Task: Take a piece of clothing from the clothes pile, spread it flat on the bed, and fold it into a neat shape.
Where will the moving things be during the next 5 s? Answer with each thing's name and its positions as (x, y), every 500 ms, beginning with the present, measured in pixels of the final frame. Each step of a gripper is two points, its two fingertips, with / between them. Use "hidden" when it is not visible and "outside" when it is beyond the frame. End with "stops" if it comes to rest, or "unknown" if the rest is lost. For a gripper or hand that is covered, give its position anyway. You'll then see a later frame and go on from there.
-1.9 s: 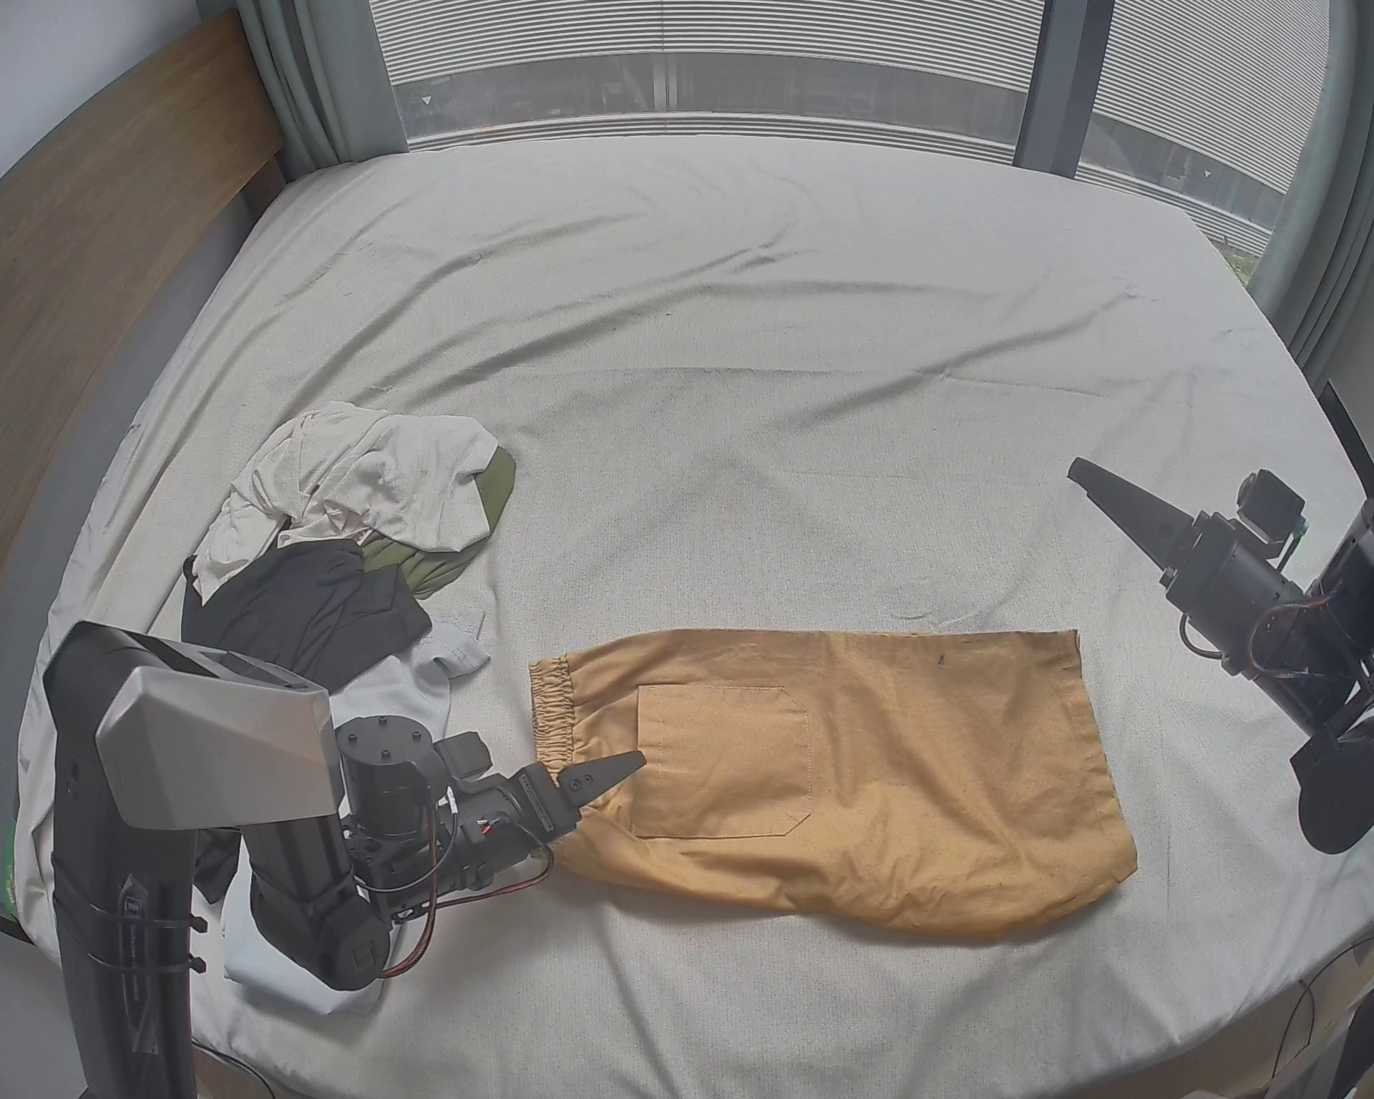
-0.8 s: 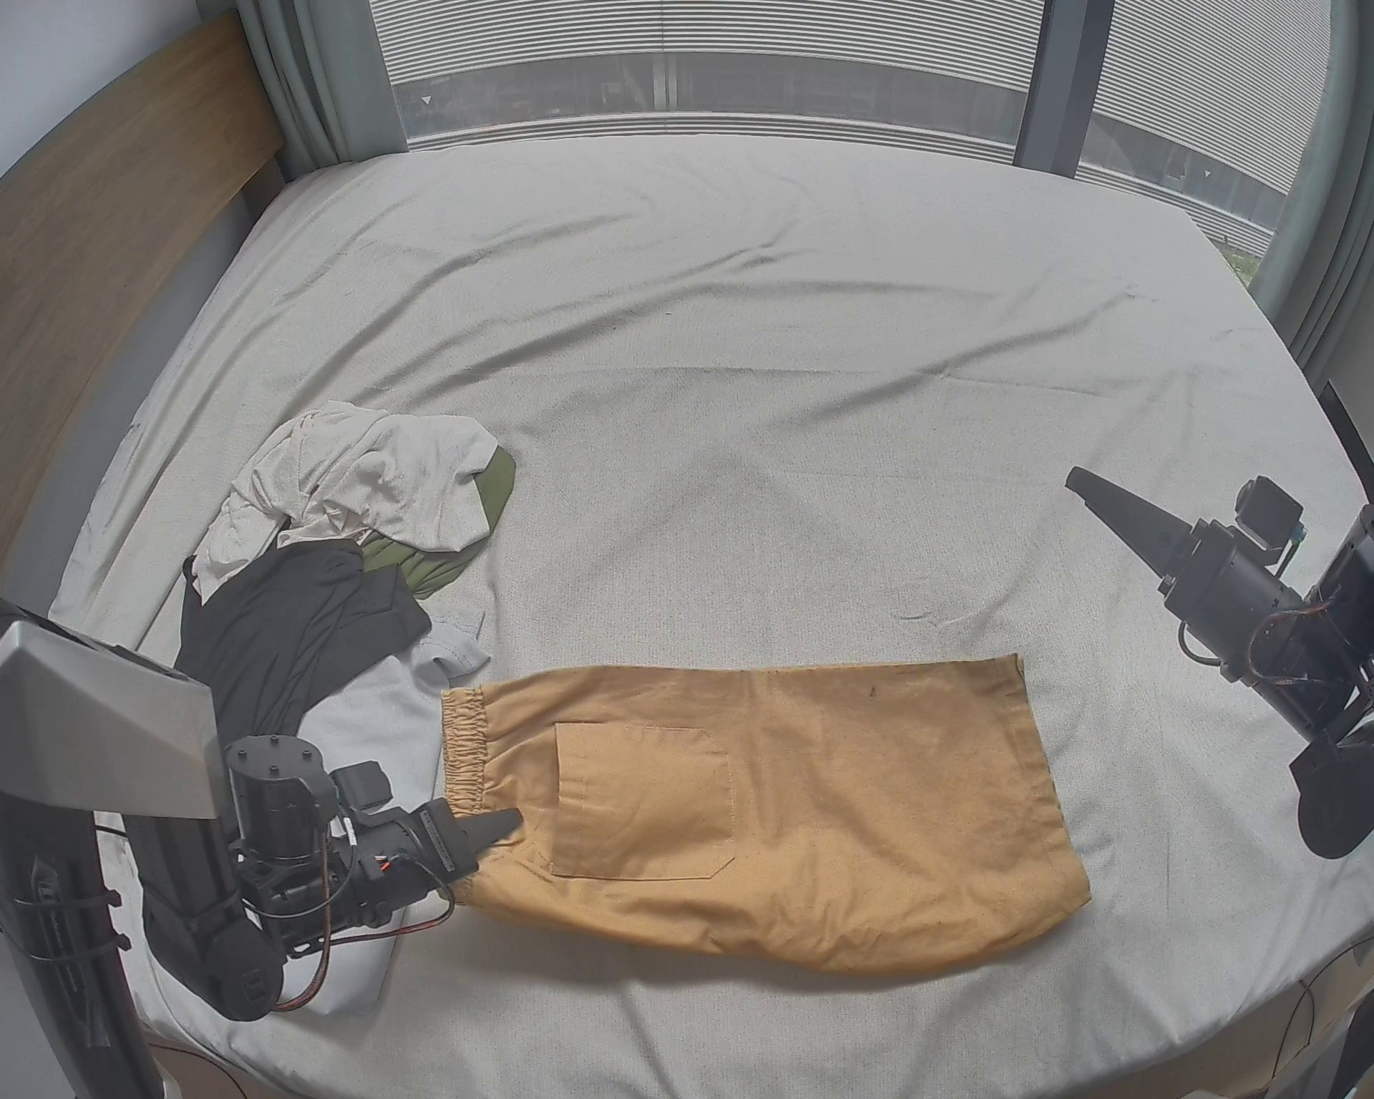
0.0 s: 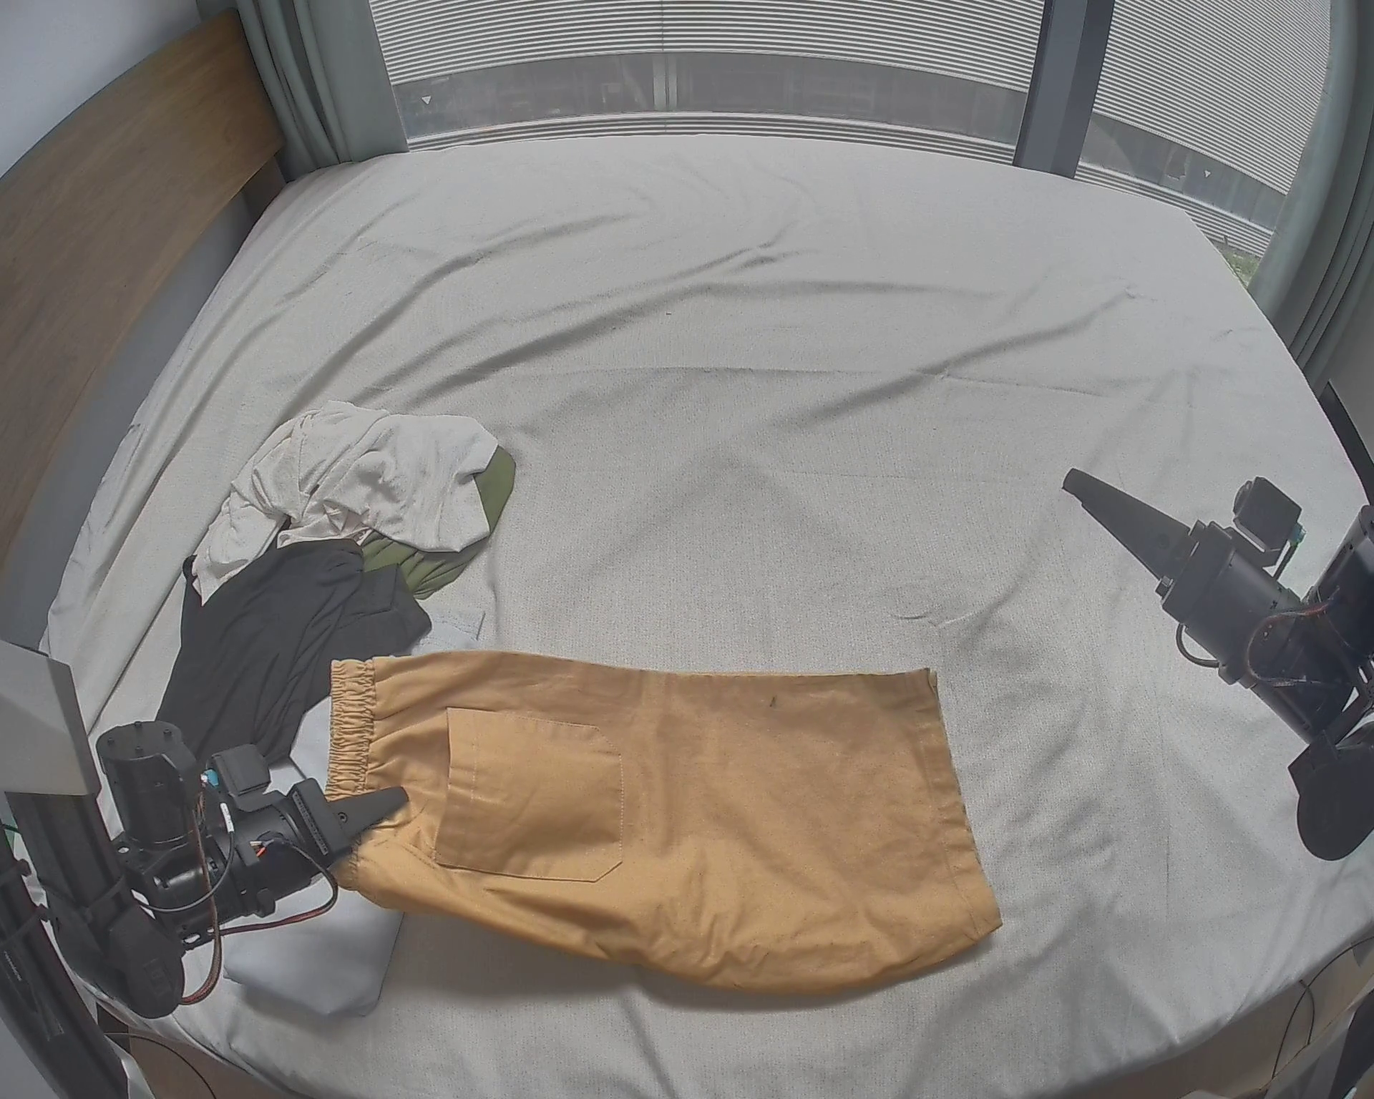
tan shorts: (672, 820) (665, 821) (676, 823) (715, 824) (747, 827) (776, 830) (785, 833) stops
robot's left gripper: (389, 799)/(396, 793) (365, 788)/(371, 783) (449, 783)/(456, 779) (554, 774)/(563, 772) (663, 778)/(673, 777) (742, 790)/(753, 791) (792, 800)/(803, 800) (802, 807)/(814, 807) (791, 806)/(832, 807) (777, 800)/(855, 802) (807, 771)/(889, 770)

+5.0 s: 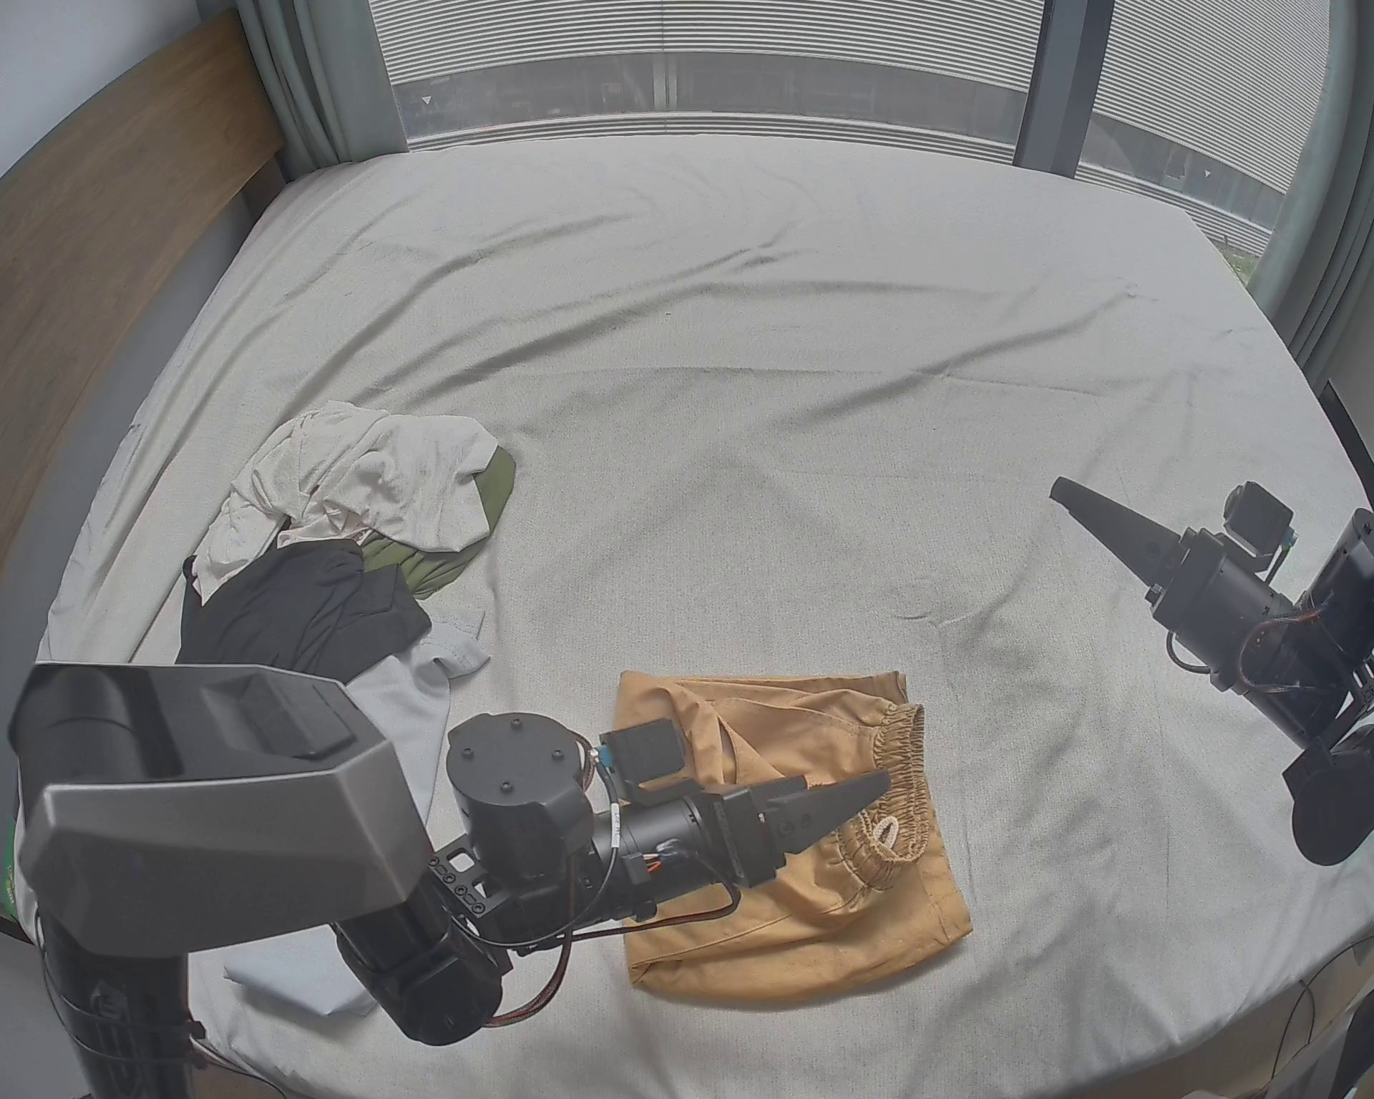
robot's left gripper: (807, 771)/(889, 770) (670, 650)/(733, 617) (562, 658)/(623, 632) (562, 681)/(624, 657) stops
robot's right gripper: (1061, 482)/(1078, 502) (977, 606)/(1013, 593) (834, 786)/(889, 740) (795, 832)/(853, 787) (826, 813)/(831, 809) (891, 797)/(895, 795) (922, 801)/(926, 799) (895, 785)/(961, 757) (838, 745)/(907, 705) (876, 725)/(882, 722) (905, 702)/(911, 700)

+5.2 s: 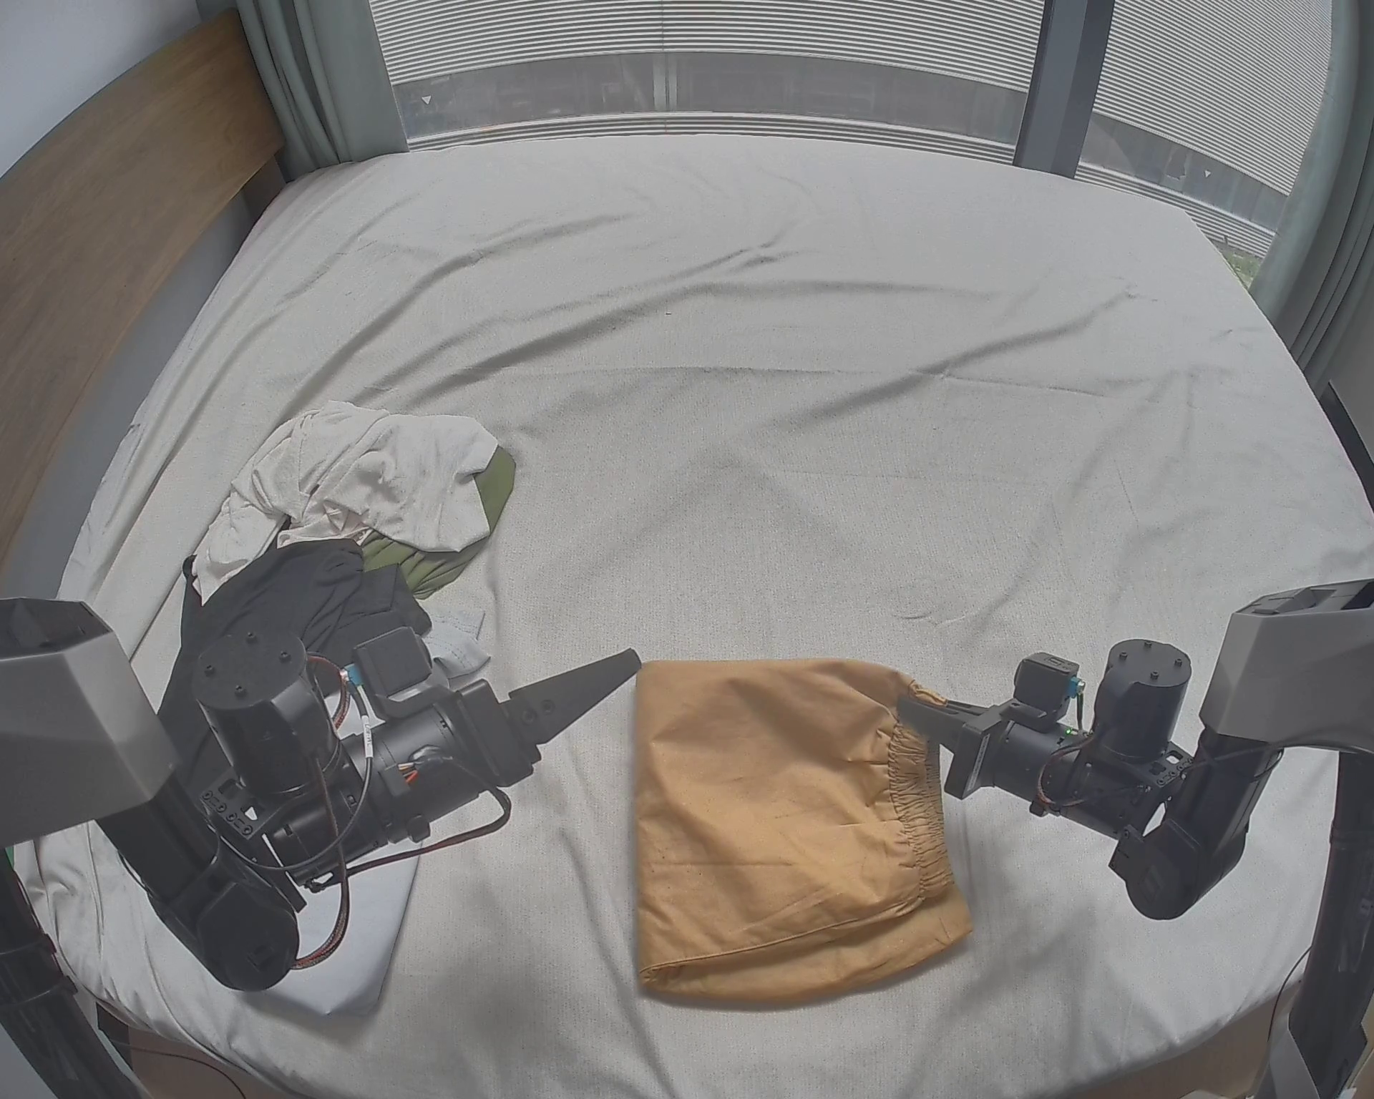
tan shorts: (797, 831) (794, 833) (794, 833) (794, 833) (794, 833) (791, 833) (785, 835) (785, 828) (811, 771) (838, 674) (865, 577)
robot's right gripper: (904, 696)/(911, 693) (907, 710)/(975, 689) (934, 828)/(999, 807) (908, 880)/(961, 873) (873, 839)/(919, 846) (834, 846)/(875, 853) (823, 850)/(858, 855) (841, 842)/(850, 843) (863, 742)/(868, 744) (867, 649)/(871, 653) (915, 507)/(919, 515)

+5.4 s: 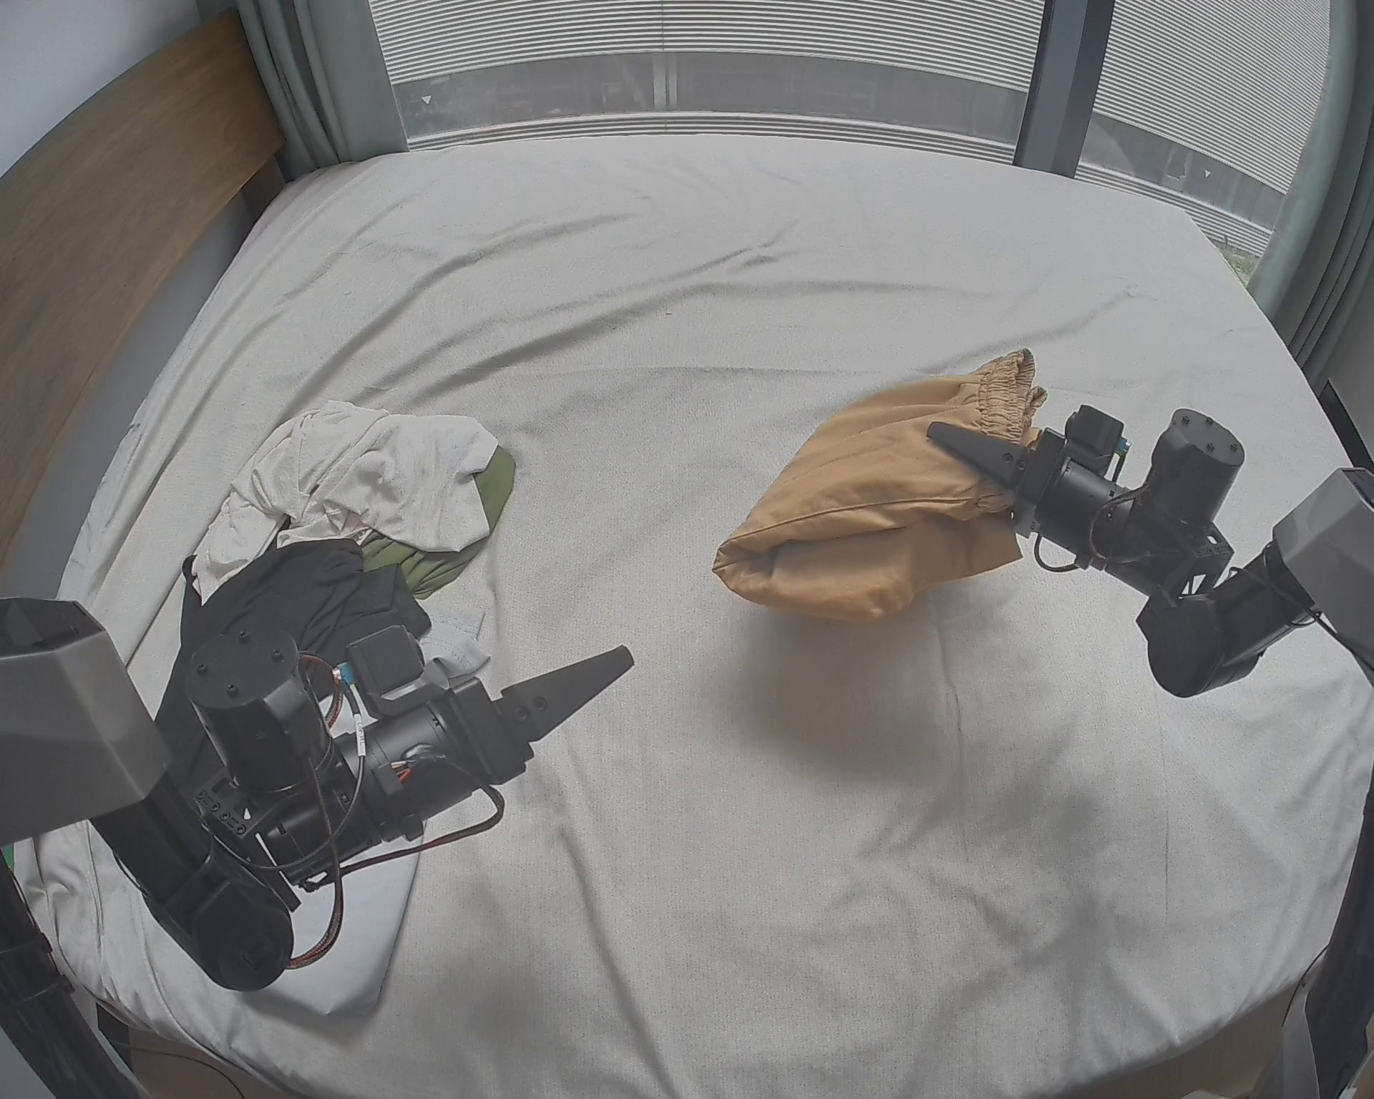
tan shorts: (889, 494) (897, 541) (906, 565) stops
robot's left gripper: (562, 682)/(624, 658) (564, 685)/(626, 661) (565, 685)/(626, 661) (564, 684)/(626, 660) (564, 683)/(626, 658) (551, 643)/(607, 613) (439, 619)/(457, 615) (281, 797)/(325, 868) (151, 887)/(200, 980) (133, 946)/(218, 1038) (56, 912)/(143, 963)
robot's right gripper: (932, 429)/(935, 439) (969, 494)/(973, 504) (975, 572)/(981, 579) (977, 564)/(1004, 590) (1065, 535)/(1096, 554) (1051, 526)/(1080, 535) (1158, 576)/(1158, 571) (1339, 801)/(1299, 739) (1288, 991)/(1318, 887) (1297, 905)/(1359, 860) (1310, 900)/outside

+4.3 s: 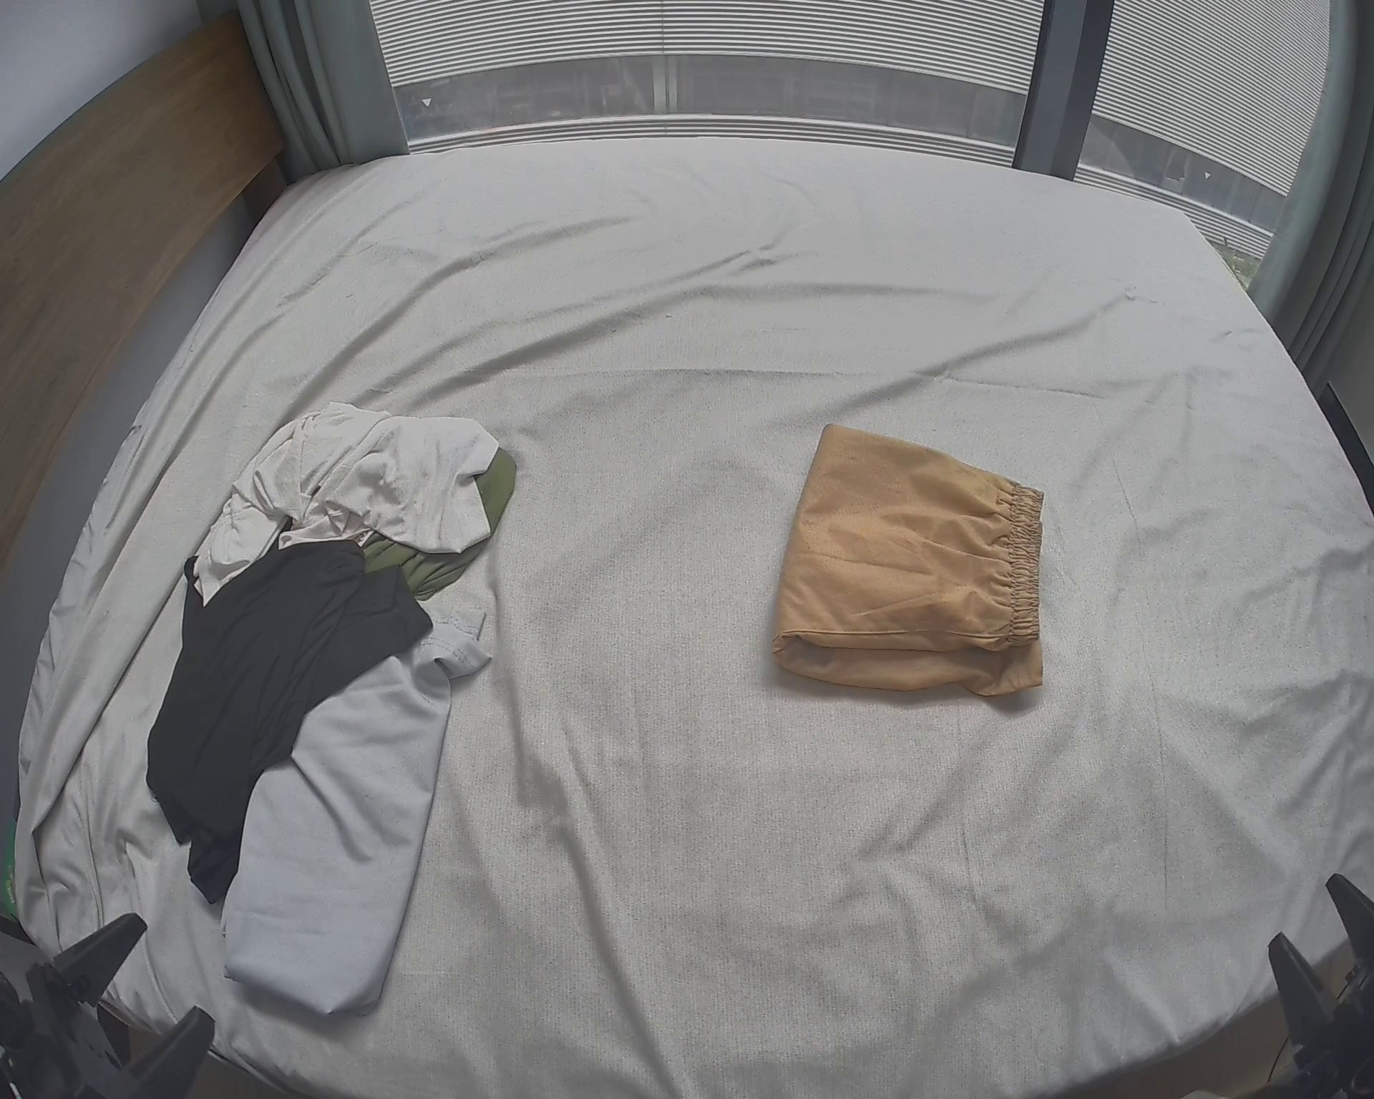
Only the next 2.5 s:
robot's left gripper: (138, 925)/(206, 1019) (106, 935)/(195, 1021) (43, 906)/(136, 956) (56, 915)/(144, 964) (75, 927)/(173, 989) (67, 920)/(165, 982)
robot's right gripper: (1286, 922)/(1341, 872) (1301, 905)/(1371, 864) stops

